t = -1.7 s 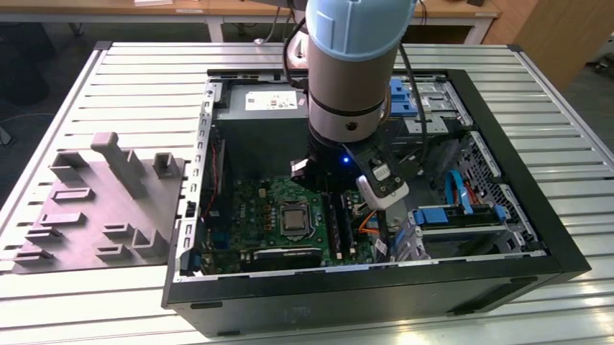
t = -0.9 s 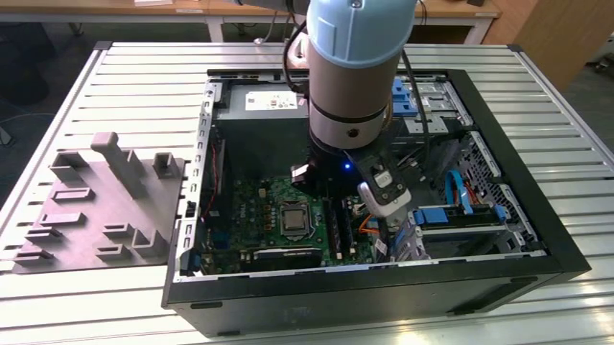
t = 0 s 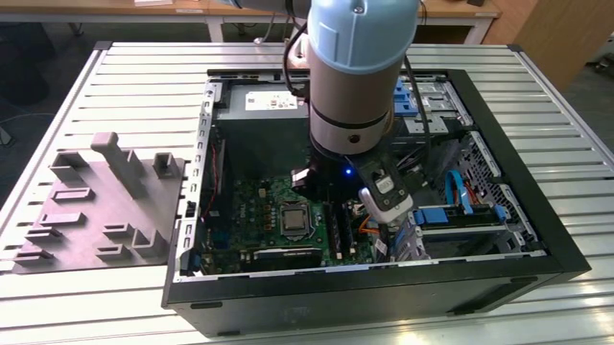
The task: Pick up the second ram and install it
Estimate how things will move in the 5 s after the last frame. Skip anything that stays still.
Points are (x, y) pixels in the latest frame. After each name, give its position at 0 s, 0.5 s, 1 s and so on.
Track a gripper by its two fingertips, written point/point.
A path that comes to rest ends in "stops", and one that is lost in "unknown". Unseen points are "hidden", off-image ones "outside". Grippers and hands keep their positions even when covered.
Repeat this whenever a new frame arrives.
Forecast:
gripper: (335, 209)/(335, 209) (336, 212)/(336, 212) (336, 216)/(336, 216) (337, 218)/(337, 218) (337, 221)/(337, 221) stops

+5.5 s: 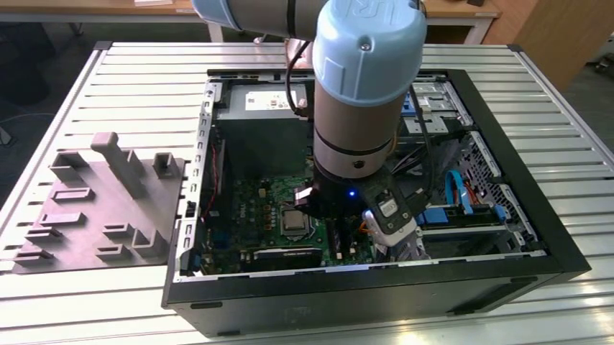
gripper: (338, 224)/(338, 224) (338, 225)/(338, 225) (338, 225)/(338, 225) (338, 226)/(337, 226) (338, 226)/(337, 226) (337, 227)/(337, 227) (338, 225)/(338, 225) (339, 219)/(339, 219) (341, 214)/(341, 214) stops

